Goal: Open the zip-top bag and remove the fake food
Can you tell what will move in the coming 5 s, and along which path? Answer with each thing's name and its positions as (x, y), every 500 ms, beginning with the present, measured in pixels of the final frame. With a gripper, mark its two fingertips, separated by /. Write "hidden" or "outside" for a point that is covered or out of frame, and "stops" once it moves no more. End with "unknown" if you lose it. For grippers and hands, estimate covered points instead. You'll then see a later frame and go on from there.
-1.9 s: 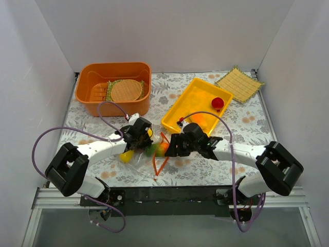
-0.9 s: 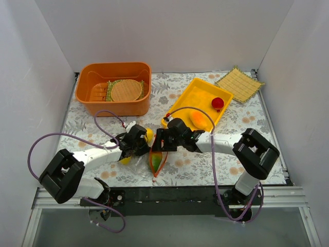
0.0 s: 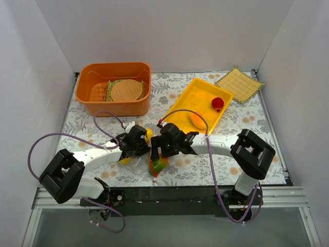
green and orange mango: (158, 163) (158, 162) (158, 162) (156, 163) (156, 163) (158, 163) (171, 150) (190, 128) (188, 124) (184, 123) (183, 122)
robot's left gripper: (150, 150)/(150, 149) (149, 149)/(150, 149) (149, 150)/(150, 149) (149, 150)/(150, 149) (149, 151)/(150, 150) (149, 150)/(150, 150) (149, 148)/(150, 147) (152, 141)/(153, 140) (137, 137)/(144, 133) (133, 141)/(134, 141) (135, 146)/(136, 145)
robot's right gripper: (151, 158)/(164, 155) (159, 150)/(172, 148) (157, 161)/(169, 161) (153, 160)/(164, 161) (149, 158)/(161, 159) (152, 160)/(158, 160) (161, 152)/(170, 151) (192, 118)/(201, 119) (190, 115)/(200, 115) (165, 151)/(166, 151) (152, 157)/(156, 156)

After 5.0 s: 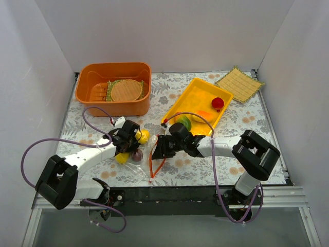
dark purple plum: (137, 155) (137, 154) (138, 156) (142, 160) (147, 163) (150, 165) (153, 164) (169, 155) (195, 126) hidden (194, 124)
green cucumber: hidden hidden (127, 130) (128, 130) (129, 131) (129, 131) (129, 131) (129, 131) hidden (125, 142) (122, 147)
robot's left gripper: (136, 146)/(137, 145) (134, 141)/(136, 140) (129, 152)/(130, 152) (135, 154)/(136, 153) (139, 158)/(139, 157) (139, 157)/(140, 157) (139, 157)/(139, 157) (138, 157)/(139, 156) (140, 139)/(143, 137) (134, 128)/(137, 127) (133, 136)/(134, 135)
robot's right gripper: (152, 157)/(155, 157) (148, 156)/(154, 156) (147, 156)/(153, 156) (142, 155)/(149, 154) (141, 162)/(151, 160) (143, 164)/(151, 162) (147, 166)/(153, 163) (162, 157)/(169, 154) (189, 122)/(200, 123) (176, 137)/(180, 136) (156, 159)/(158, 158)

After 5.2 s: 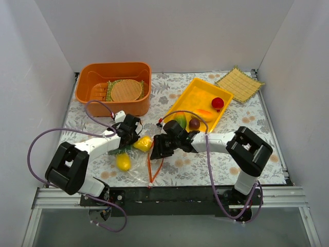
clear zip-top bag with orange zipper: (137, 158) (143, 155) (144, 154) (144, 154) (144, 153) (145, 152) stops
yellow pear-shaped fruit: (143, 144) (145, 143) (146, 143) (147, 143) (147, 142) (147, 141) (149, 139) (157, 138) (171, 130) (184, 109) hidden
yellow oblong fruit: (123, 162) (134, 166) (136, 166) (137, 165) (140, 165) (142, 164) (140, 165) stops
green cucumber: (120, 150) (126, 155) (127, 156) (127, 156) (128, 158) (129, 160) (128, 159) (127, 157) stops
thin green chili pepper: (120, 152) (127, 157) (128, 158) (128, 158) (130, 160) (131, 162) (129, 162) stops
dark green cucumber: (117, 149) (121, 156) (122, 158) (122, 158) (124, 160) (125, 161) (124, 161) stops
robot's left gripper: (134, 139)/(135, 139) (133, 141)/(135, 140) (139, 133)/(140, 133) (139, 142)/(140, 142) (140, 145)/(141, 144) (141, 145)/(142, 145) (137, 144)/(137, 144) (134, 141)/(135, 141) (134, 141)/(135, 141) (133, 138)/(139, 135) (133, 146)/(135, 145)
robot's right gripper: (151, 158)/(156, 157) (152, 145)/(159, 145) (157, 148)/(157, 148) (151, 146)/(157, 146) (144, 141)/(154, 140) (144, 143)/(154, 141) (150, 142)/(157, 140) (157, 146)/(164, 144) (170, 135)/(178, 133) (187, 110)/(198, 110) (172, 134)/(173, 134)

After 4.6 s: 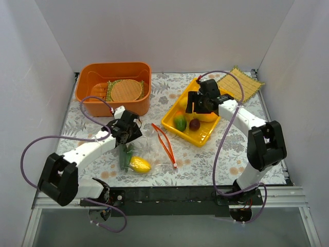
yellow oblong fruit: (139, 165) (139, 165) (140, 165) (143, 162) (145, 162) (147, 161) stops
green cucumber: (127, 156) (127, 157) (128, 153) (132, 149) (134, 146) (137, 143) (138, 143) (137, 143) stops
thin green chili pepper: (129, 160) (129, 160) hidden hidden (137, 148) (139, 146) (139, 146) (138, 147) (137, 147) (137, 147) hidden
robot's left gripper: (132, 137)/(139, 134) (133, 150)/(134, 149) (133, 165)/(134, 165) (136, 164)/(136, 163) (137, 164)/(138, 164) (139, 163)/(140, 162) stops
robot's right gripper: (186, 111)/(197, 111) (168, 140)/(170, 139) (160, 148)/(161, 148) (153, 156)/(154, 156) (147, 161)/(152, 158) (146, 159)/(152, 155) (154, 159)/(155, 158) (154, 160)/(160, 157) (149, 156)/(157, 152) (144, 159)/(151, 155) (142, 161)/(149, 156)

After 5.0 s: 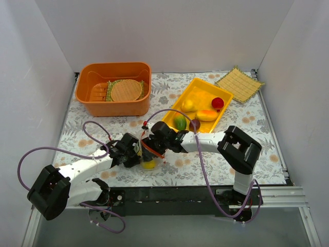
clear zip-top bag with orange zipper: (144, 148) (147, 148) (149, 148) (149, 148) (149, 149) (150, 149) (150, 149) (150, 146) (150, 146) (151, 147) (152, 148)
yellow oblong fruit: (148, 159) (156, 153) (168, 147) (181, 132) (196, 109) (204, 97) (205, 98) (203, 96) (200, 95) stops
green cucumber: (135, 144) (135, 144) (136, 143) (136, 143) (136, 143) (136, 144) (135, 145) (135, 146) (137, 147) (140, 146) (143, 145)
thin green chili pepper: hidden (137, 148) (137, 147) (138, 147) (138, 147) (137, 147) (136, 149) (136, 150) (139, 151) (142, 151) (146, 151)
dark green cucumber: hidden hidden hidden hidden hidden hidden (129, 152) (131, 152) (134, 152) (137, 153) (139, 154)
robot's left gripper: (139, 162)/(139, 162) (137, 161)/(137, 161) (137, 160)/(138, 160) (137, 159)/(138, 159) (135, 161)/(136, 160) (135, 153)/(145, 146) (122, 147)/(133, 139) (125, 150)/(132, 144) (129, 148)/(135, 143) (131, 151)/(138, 147) (135, 149)/(136, 149)
robot's right gripper: (142, 161)/(149, 156) (152, 155)/(159, 150) (163, 149)/(171, 144) (176, 140)/(185, 135) (196, 104)/(206, 104) (197, 97)/(208, 97) (181, 133)/(182, 133) (161, 149)/(162, 149) (151, 150)/(155, 149) (146, 146)/(151, 145) (154, 149)/(154, 149)

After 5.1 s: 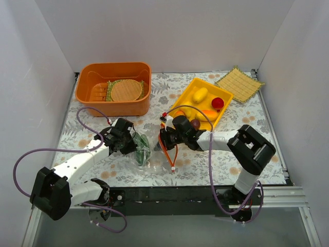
clear zip-top bag with orange zipper: (153, 149) (154, 146) (154, 143) (152, 141) (148, 142) (144, 144) (144, 144) (145, 144) stops
green cucumber: (144, 145) (146, 144) (145, 143) (144, 142) (146, 140) (154, 137) (164, 127) (189, 111) (193, 111) hidden (195, 111)
thin green chili pepper: (147, 151) (149, 149) (148, 148) (147, 147) (150, 147) (161, 144) (172, 138) (191, 123) (191, 121) hidden (192, 120)
dark green cucumber: (140, 154) (144, 152) (143, 149) (143, 149) (141, 149) (134, 148) (134, 148) (135, 148) (137, 147) stops
robot's left gripper: (135, 149)/(136, 149) (134, 155)/(134, 154) (134, 155)/(135, 154) (135, 153)/(136, 153) (133, 152)/(133, 152) (122, 152)/(123, 151) (121, 151)/(122, 151) (122, 151)/(123, 150) (125, 148)/(125, 147) (125, 149)/(126, 148) (127, 150)/(128, 150)
robot's right gripper: (155, 148)/(155, 148) (153, 144)/(155, 143) (153, 144)/(156, 142) (146, 147)/(152, 143) (150, 145)/(153, 143) (157, 141)/(160, 140) (164, 138)/(167, 136) (190, 116)/(197, 116) (181, 122)/(182, 122) (157, 141)/(158, 141) (142, 150)/(148, 148)

